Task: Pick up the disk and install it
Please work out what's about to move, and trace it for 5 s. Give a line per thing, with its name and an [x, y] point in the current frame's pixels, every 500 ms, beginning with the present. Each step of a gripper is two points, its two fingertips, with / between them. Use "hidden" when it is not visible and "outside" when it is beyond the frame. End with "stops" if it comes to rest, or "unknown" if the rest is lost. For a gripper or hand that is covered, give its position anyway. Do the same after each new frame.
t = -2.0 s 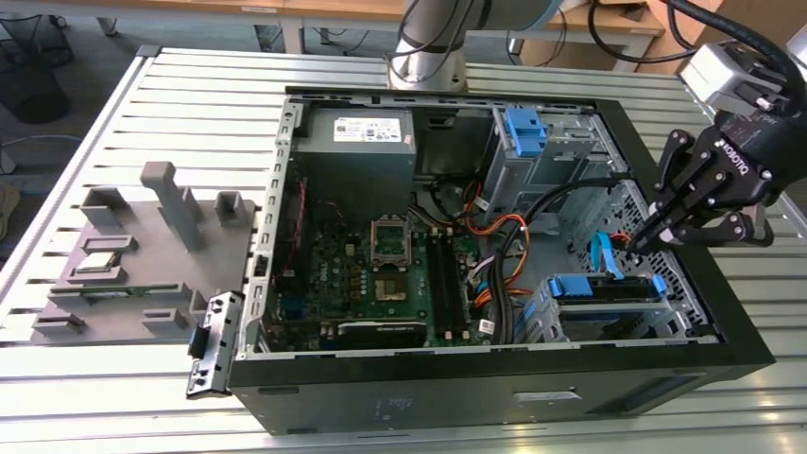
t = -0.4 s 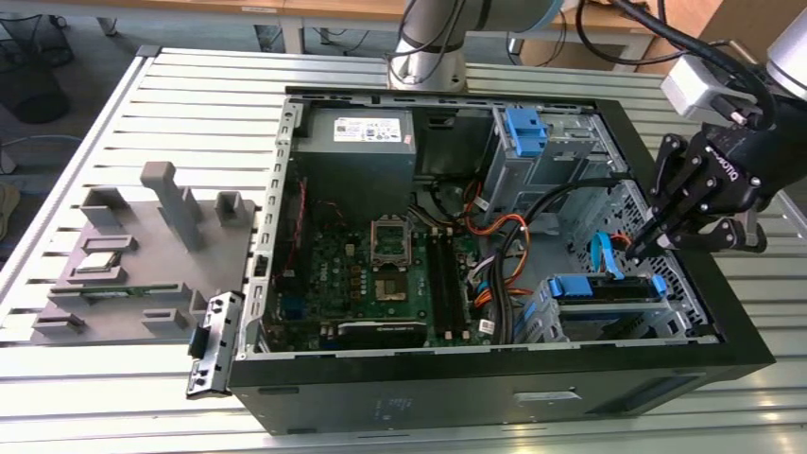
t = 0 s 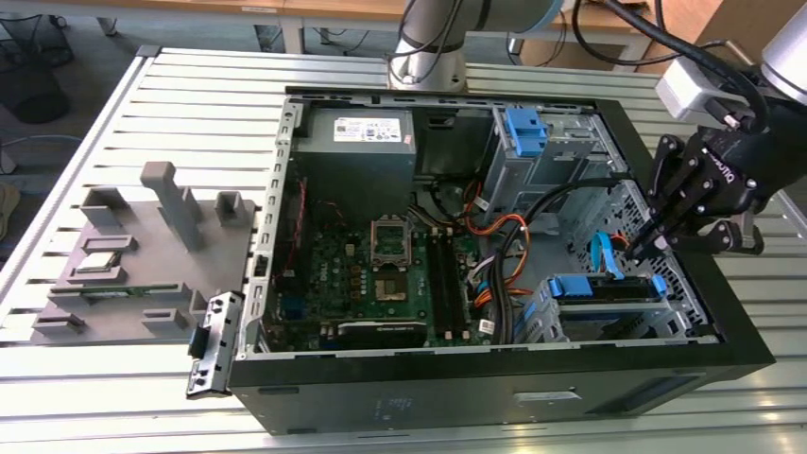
black power connector with orange wires: [629, 252] [630, 254] [630, 257] [631, 260] [632, 262] stops
gripper: [645, 245]/[648, 252] [643, 248]/[646, 254] [645, 251]/[648, 258] [647, 255]/[650, 262] [647, 256]/[650, 263] [648, 254]/[651, 262] [650, 257]/[653, 264] stops

